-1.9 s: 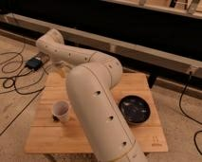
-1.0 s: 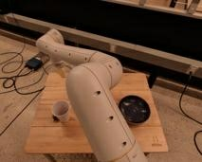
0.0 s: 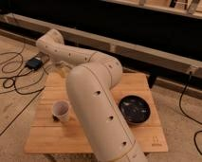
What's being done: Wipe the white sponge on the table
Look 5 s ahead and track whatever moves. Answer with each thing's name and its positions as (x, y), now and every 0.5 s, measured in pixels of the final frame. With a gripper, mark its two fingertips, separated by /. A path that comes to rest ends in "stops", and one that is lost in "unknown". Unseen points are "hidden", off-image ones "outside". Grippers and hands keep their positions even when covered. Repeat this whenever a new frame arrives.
robot's right gripper: (64, 80)/(64, 67) (64, 80)/(64, 67) (64, 80)/(64, 67) (64, 80)/(64, 67) (64, 80)/(64, 67) (67, 81)/(67, 68) (75, 86)/(76, 72) (85, 98)/(84, 84) (92, 107)/(88, 93) (94, 110)/(90, 97) (96, 114)/(91, 101)

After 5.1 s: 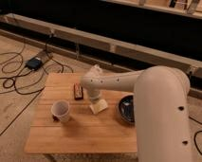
white sponge: (99, 107) (99, 106) (99, 106) (99, 104) (98, 101) (97, 98) (90, 95) (87, 97) (88, 102) (92, 106) (100, 106)
robot's right gripper: (96, 114)/(92, 101) (95, 115)/(91, 102) (95, 114)/(92, 104) (94, 109)/(94, 107) (93, 107)/(93, 106) (92, 103)/(91, 103) (84, 100)/(84, 99) (81, 102)/(80, 101) (82, 108)/(82, 108) (88, 113)/(87, 112) (95, 113)/(95, 112)

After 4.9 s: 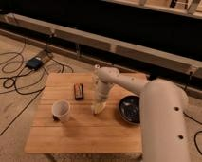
white sponge: (98, 107) (104, 102) (98, 95) (90, 91) (89, 92) (91, 96) (93, 100) (95, 104) (97, 110) (98, 115) (98, 116)
dark wrapped candy bar: (79, 92) (79, 92) (79, 92) (79, 92) (79, 92) (80, 92) (82, 92) stops
robot's right gripper: (94, 113)/(94, 113) (98, 107)/(98, 106) (92, 100)/(92, 99) (84, 96)/(83, 95) (82, 96)/(82, 95) (85, 103)/(85, 102) (88, 106)/(88, 105) (89, 108)/(89, 107) (90, 113)/(90, 112) (92, 118)/(92, 117) (92, 120)/(93, 119)

